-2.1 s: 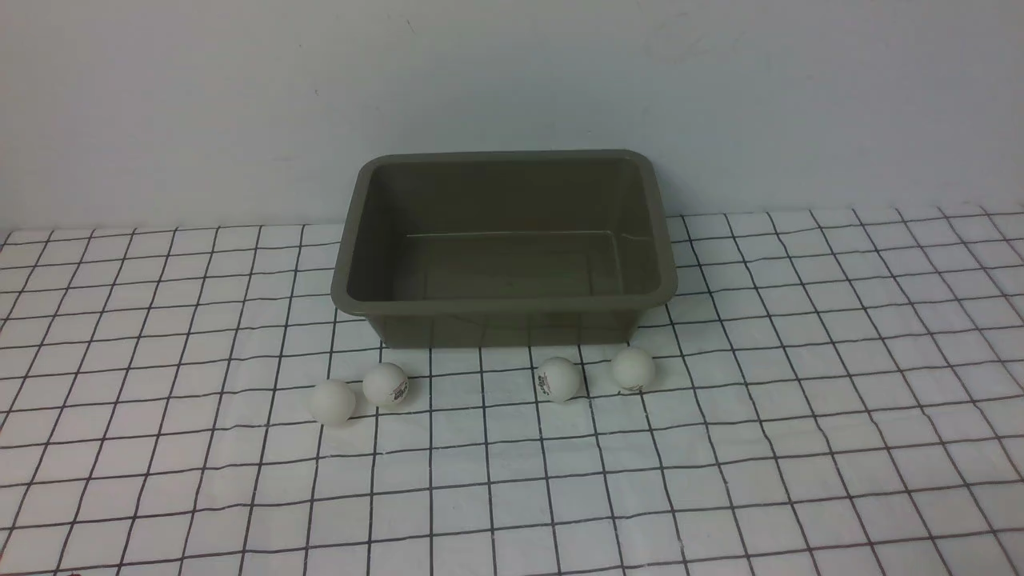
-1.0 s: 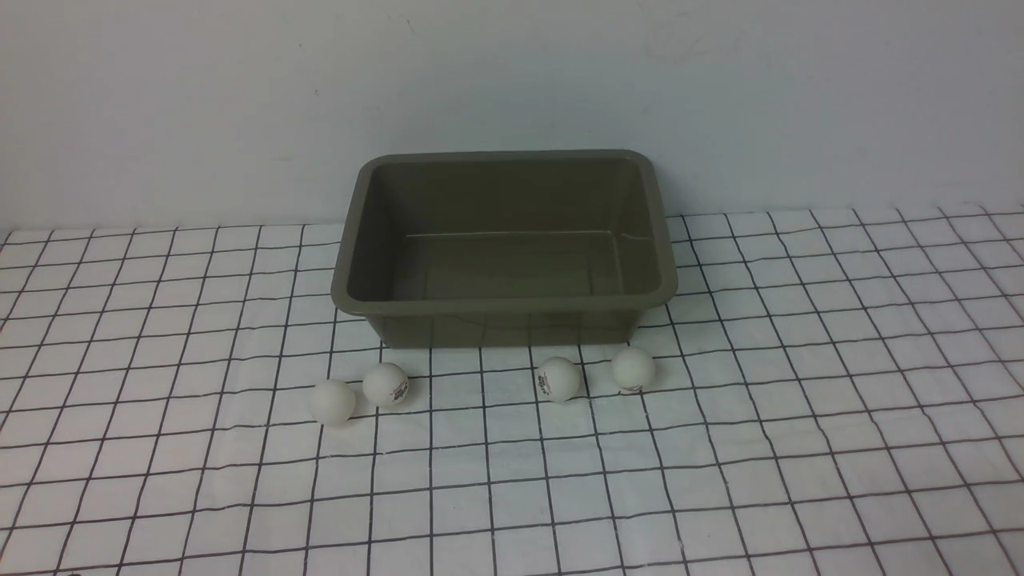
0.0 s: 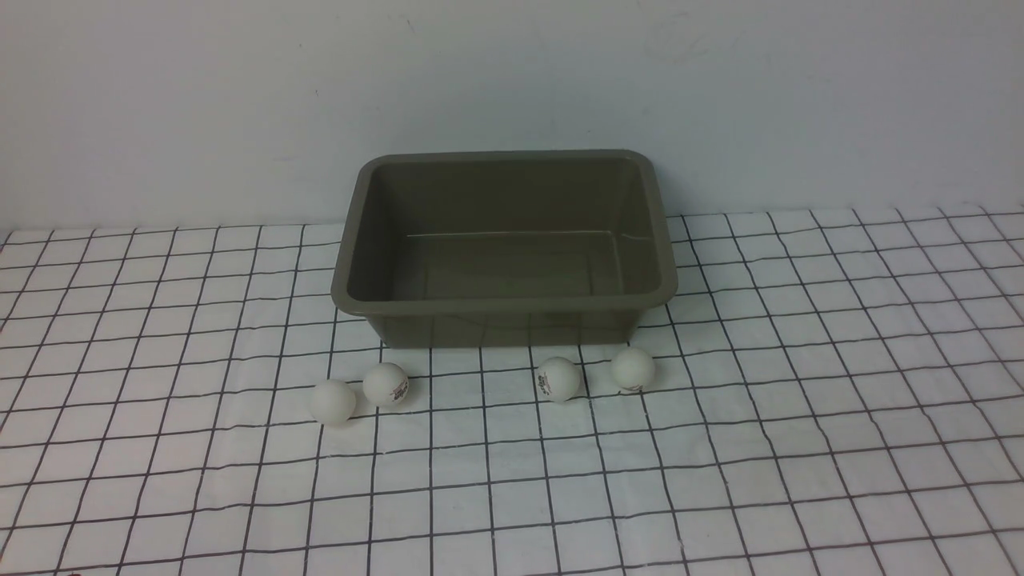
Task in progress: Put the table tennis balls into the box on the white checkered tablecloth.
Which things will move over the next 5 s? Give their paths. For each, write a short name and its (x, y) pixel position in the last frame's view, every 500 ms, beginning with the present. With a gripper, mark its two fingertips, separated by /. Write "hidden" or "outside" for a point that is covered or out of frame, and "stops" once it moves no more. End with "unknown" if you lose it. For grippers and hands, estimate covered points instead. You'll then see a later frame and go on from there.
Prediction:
robot's left gripper: outside outside/(62, 510) outside/(47, 489) (75, 521)/(136, 519) (85, 513)/(150, 519) stops
robot's right gripper: outside outside outside (856, 347)/(894, 318) (806, 216)/(822, 202) (790, 203)/(804, 184) (709, 264)/(717, 238) (681, 285)/(689, 254) (649, 285)/(659, 251) (660, 273)/(673, 248) (660, 184)/(672, 163)

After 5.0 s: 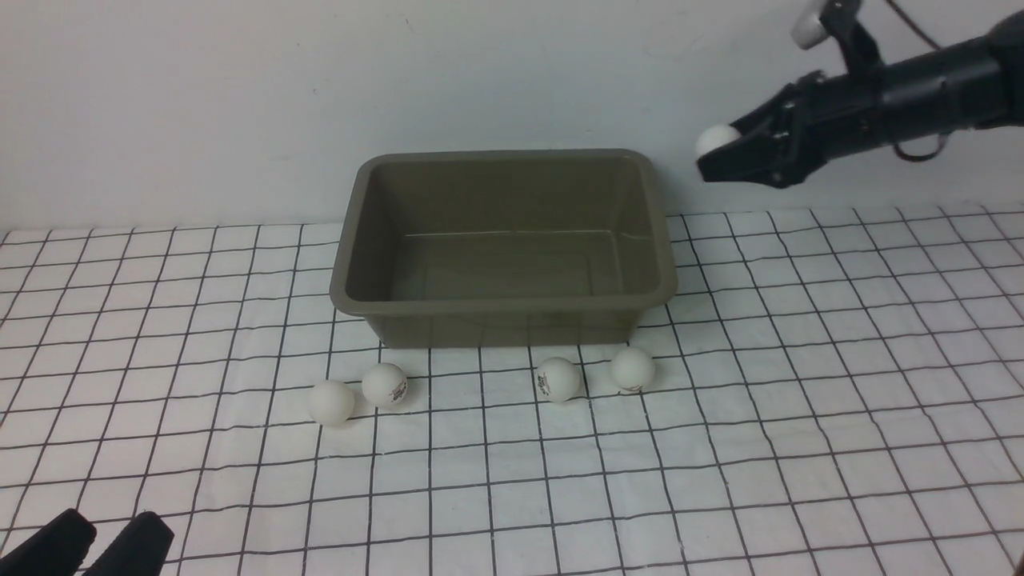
white table tennis ball: (718, 147) (595, 253) (602, 267) (602, 239) (602, 228) stops
white table tennis ball: (632, 370) (632, 370) (632, 370) (632, 370) (632, 370) hidden hidden (766, 307) hidden hidden (498, 314)
robot's left gripper: (91, 518)/(154, 523) (98, 520)/(160, 526) (104, 522)/(165, 529) (103, 521)/(166, 530) (104, 521)/(167, 530) (104, 521)/(168, 530) (104, 521)/(168, 530) (108, 523)/(171, 533) stops
robot's right gripper: (660, 184)/(672, 163) (636, 194)/(666, 166) (844, 67)/(876, 46) (840, 207)/(873, 191) (656, 364)/(699, 337) (618, 384)/(662, 367) (617, 382)/(649, 371) (724, 336)/(762, 322) (624, 207)/(657, 192) (572, 257)/(605, 242) (708, 207)/(736, 182)

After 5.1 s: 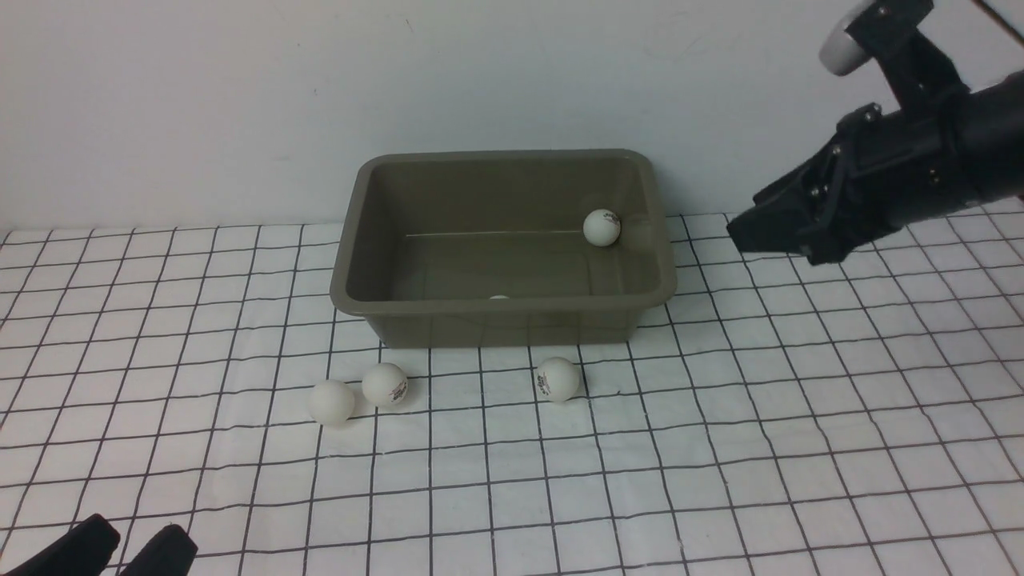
white table tennis ball: (498, 314) (448, 317) hidden hidden hidden hidden hidden hidden hidden hidden hidden
white table tennis ball: (557, 379) (557, 379) (557, 379) (557, 379) (557, 379) (550, 375) (538, 369) (527, 362) stops
robot's right gripper: (731, 236)/(753, 213) (703, 402)/(719, 391) (607, 408)/(640, 384) (549, 421)/(594, 389) (535, 395)/(581, 365) (526, 404)/(570, 374) (528, 399)/(565, 374) (554, 388)/(554, 387) (570, 382)/(570, 382) (696, 292)/(696, 292) (693, 229)/(693, 229)

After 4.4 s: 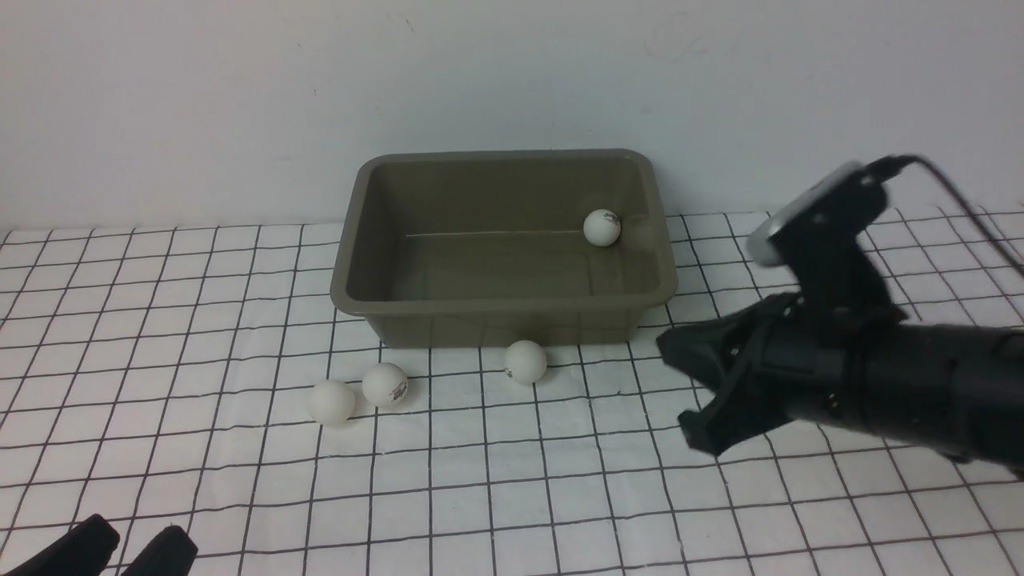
white table tennis ball: (331, 402) (331, 402) (331, 402) (331, 402) (331, 402) (331, 402) (331, 402) (331, 402) (330, 400) (329, 392) (344, 348)
robot's left gripper: (115, 525)/(178, 537) (115, 524)/(179, 537) (116, 524)/(179, 537) (117, 524)/(180, 537) (97, 447)/(163, 456) (254, 337)/(303, 350) (261, 342)/(301, 367) (309, 375)/(338, 403) (316, 381)/(344, 407) (324, 372)/(344, 393) (378, 215)/(400, 237)
robot's right gripper: (663, 350)/(663, 350) (718, 197)/(718, 197) (732, 390)/(732, 390) outside outside outside outside stops

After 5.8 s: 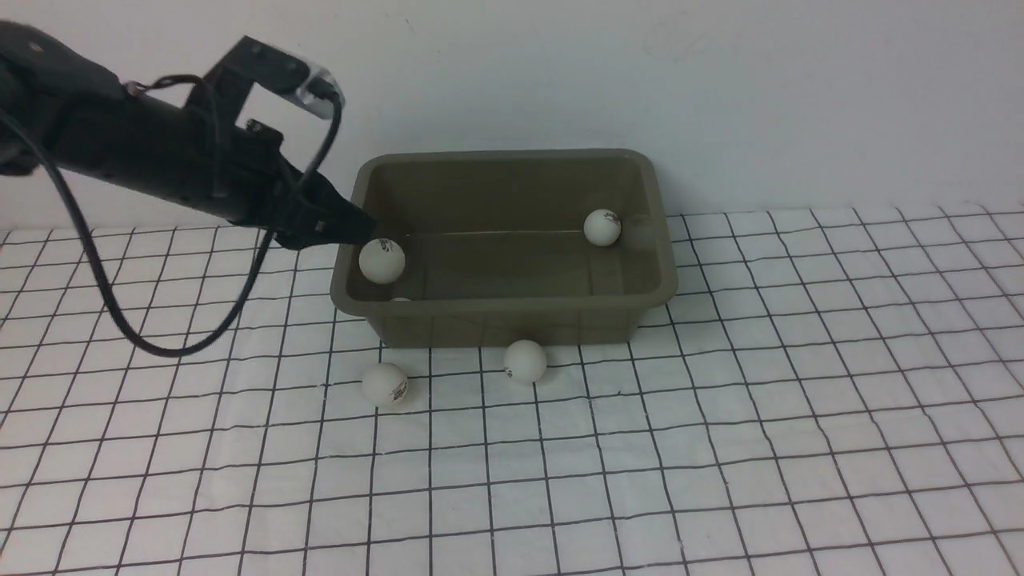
white table tennis ball: (381, 261) (399, 249) (410, 242) (411, 232) stops
white table tennis ball: (384, 384) (384, 384) (384, 384) (384, 384) hidden hidden hidden hidden (474, 294) (485, 285) (501, 278)
robot's left gripper: (285, 259)/(321, 269) (313, 388)/(347, 402) (382, 368)/(417, 382) (382, 369)/(417, 381) (383, 374)/(415, 386) (390, 389)/(421, 402) (427, 235)/(457, 256) (455, 223)/(483, 242) (453, 153)/(489, 174) (471, 260)/(486, 268) (486, 479)/(486, 479)

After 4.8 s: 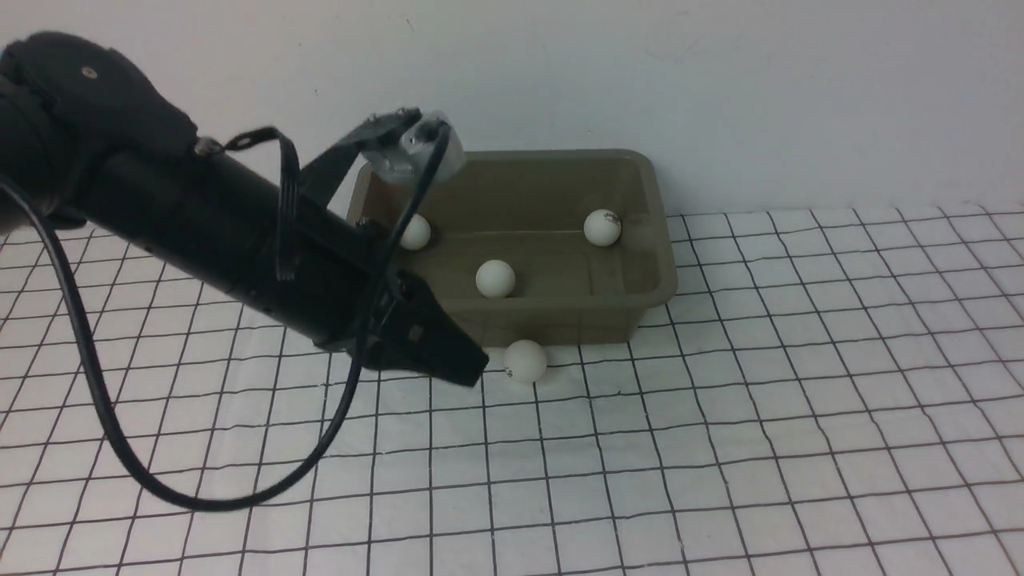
white table tennis ball: (411, 232) (411, 232) (411, 232) (411, 232) (411, 232) (411, 232) (411, 232) hidden hidden hidden (403, 254)
white table tennis ball: (494, 278) (510, 277) stops
robot's left gripper: (473, 379)/(473, 379) (536, 429)/(536, 429) (514, 403)/(514, 403) (528, 375)/(540, 378) (514, 379)/(567, 392) (514, 368)/(567, 380) (512, 372)/(546, 379) (602, 391)/(636, 403) (517, 235)/(551, 255) (442, 211)/(474, 232) (413, 133)/(456, 154)

